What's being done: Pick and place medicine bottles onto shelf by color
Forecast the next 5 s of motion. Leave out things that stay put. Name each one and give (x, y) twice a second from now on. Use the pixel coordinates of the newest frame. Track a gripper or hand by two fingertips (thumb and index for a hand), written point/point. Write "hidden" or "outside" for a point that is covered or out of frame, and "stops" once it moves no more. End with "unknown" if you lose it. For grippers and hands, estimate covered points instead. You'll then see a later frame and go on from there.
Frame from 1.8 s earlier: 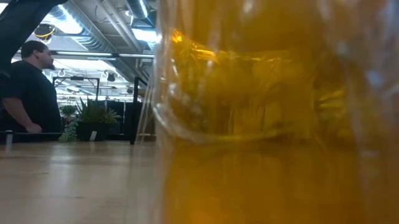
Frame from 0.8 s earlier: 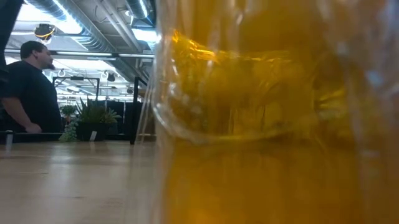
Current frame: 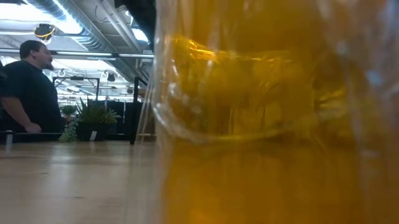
black robot gripper: (178, 56)/(193, 47) (177, 60)/(193, 51) (175, 65)/(193, 56) (175, 68)/(193, 59) (175, 67)/(193, 57) (175, 65)/(193, 56) outside outside outside outside outside

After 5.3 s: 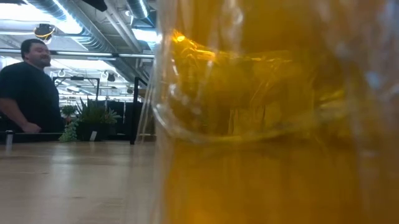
human hand on the left: (41, 129)/(37, 133) (38, 129)/(35, 133) (37, 129)/(35, 133) (38, 129)/(35, 133) (40, 120)/(40, 124) (43, 89)/(52, 95) (38, 110)/(42, 115) (36, 127)/(34, 131) (42, 127)/(39, 132) stops

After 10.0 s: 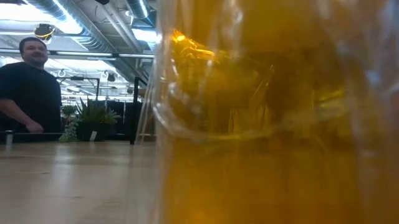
black robot gripper: outside outside outside outside outside outside outside outside (228, 75)/(256, 75) (229, 80)/(257, 80) (230, 85)/(258, 85)
human hand on the left: (43, 129)/(41, 133) (43, 129)/(40, 133) (42, 129)/(40, 133) (40, 129)/(37, 133) (37, 129)/(34, 133) (38, 128)/(36, 133) (33, 129)/(31, 134) (28, 130)/(25, 135) (34, 131)/(30, 135) (35, 130)/(32, 135) (37, 130)/(34, 135)

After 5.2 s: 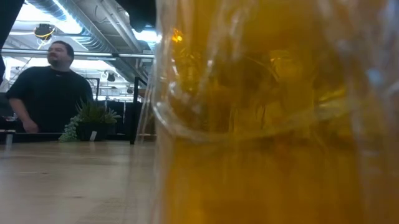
black robot gripper: (231, 87)/(259, 87) (235, 102)/(263, 102) (237, 111)/(265, 111) (237, 118)/(265, 116) (237, 121)/(265, 119) stops
human hand on the left: (38, 129)/(35, 134) (22, 129)/(17, 134) (16, 130)/(10, 135) (31, 131)/(27, 135) (50, 130)/(46, 134) (56, 129)/(52, 134) (42, 131)/(37, 136) outside outside outside (26, 134)/(21, 139)
human hand on the right: outside outside (47, 133)/(49, 137) outside outside outside outside (59, 131)/(62, 137) (81, 128)/(84, 134) (102, 125)/(106, 130) (115, 123)/(119, 128)

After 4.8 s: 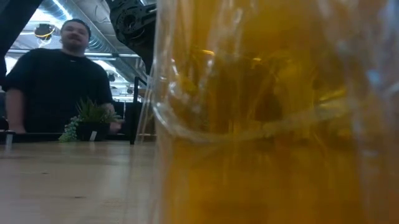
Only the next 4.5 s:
black robot gripper: (237, 121)/(265, 119) (237, 121)/(265, 119) (237, 121)/(265, 119) (236, 118)/(265, 117) (234, 103)/(265, 103) (221, 68)/(249, 67) outside outside outside (187, 44)/(212, 37)
human hand on the right: (115, 123)/(119, 128) outside outside outside outside (46, 133)/(49, 139) outside outside outside outside

